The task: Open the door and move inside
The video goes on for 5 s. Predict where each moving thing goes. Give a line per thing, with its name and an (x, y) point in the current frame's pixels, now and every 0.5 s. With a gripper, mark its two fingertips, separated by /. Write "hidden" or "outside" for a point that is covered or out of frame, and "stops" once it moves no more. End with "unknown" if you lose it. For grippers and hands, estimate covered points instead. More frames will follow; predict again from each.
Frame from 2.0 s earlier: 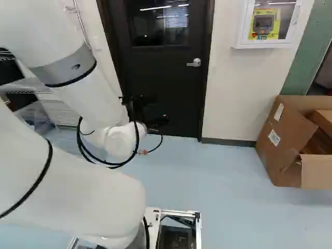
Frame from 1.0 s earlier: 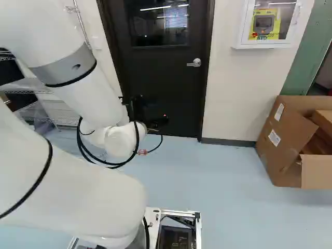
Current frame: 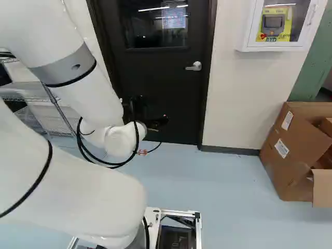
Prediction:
dark door with window and lever handle: (157, 67) (155, 69) (153, 72) (136, 74) (123, 77) (120, 79) (119, 80) stops
black robot gripper: (163, 117)/(167, 118) (163, 117)/(167, 118) (163, 117)/(167, 118) (163, 117)/(167, 118) (163, 117)/(167, 118) (163, 117)/(167, 118) (163, 116)/(167, 117) (163, 116)/(167, 117) (163, 110)/(167, 111) (163, 102)/(168, 103) (164, 95)/(168, 96)

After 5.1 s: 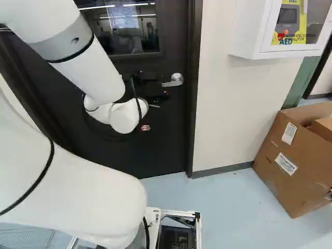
black robot gripper: (164, 93)/(168, 94) (164, 86)/(168, 87) (164, 78)/(168, 79) (165, 77)/(169, 78) (165, 76)/(169, 77) (165, 75)/(170, 76) (165, 74)/(170, 75) (166, 76)/(170, 77) (166, 80)/(170, 81) (166, 86)/(170, 87) (166, 92)/(170, 93)

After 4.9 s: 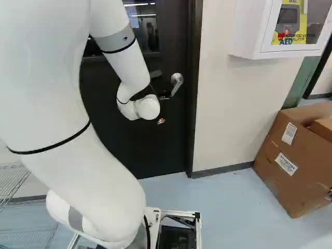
black robot gripper: (166, 90)/(170, 91) (166, 98)/(170, 99) (166, 101)/(170, 102) (167, 101)/(171, 102) (168, 99)/(172, 100) (168, 96)/(172, 97) (169, 94)/(173, 95) (169, 92)/(173, 93) (169, 90)/(172, 91) (168, 88)/(171, 89) (167, 86)/(170, 87)

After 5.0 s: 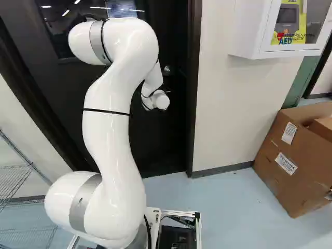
black robot gripper: (167, 86)/(170, 87) (166, 85)/(170, 86) (166, 86)/(170, 87) (166, 87)/(170, 88) (166, 90)/(170, 91) (166, 93)/(170, 94) (167, 97)/(171, 98) (168, 101)/(173, 102) (169, 105)/(173, 106) stops

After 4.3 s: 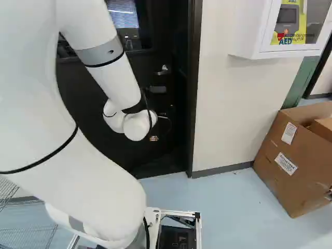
dark door with window and lever handle: (111, 77) (111, 77) (111, 78) (110, 79) (108, 81) (99, 84) (99, 86) (101, 87) stops

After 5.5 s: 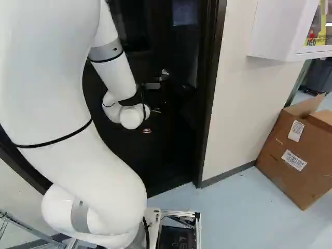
dark door with window and lever handle: (102, 87) (102, 87) (101, 87) (99, 86) (96, 85) (92, 85) (87, 84) (82, 84) (75, 83) (67, 83) (60, 83)
black robot gripper: (164, 103)/(168, 104) (160, 104)/(164, 105) (155, 104)/(159, 106) (148, 104)/(152, 105) (142, 103)/(146, 104) (136, 101)/(141, 102) (130, 100)/(135, 101) (124, 101)/(128, 102) (117, 101)/(121, 102) (109, 101)/(113, 102) (102, 101)/(105, 102)

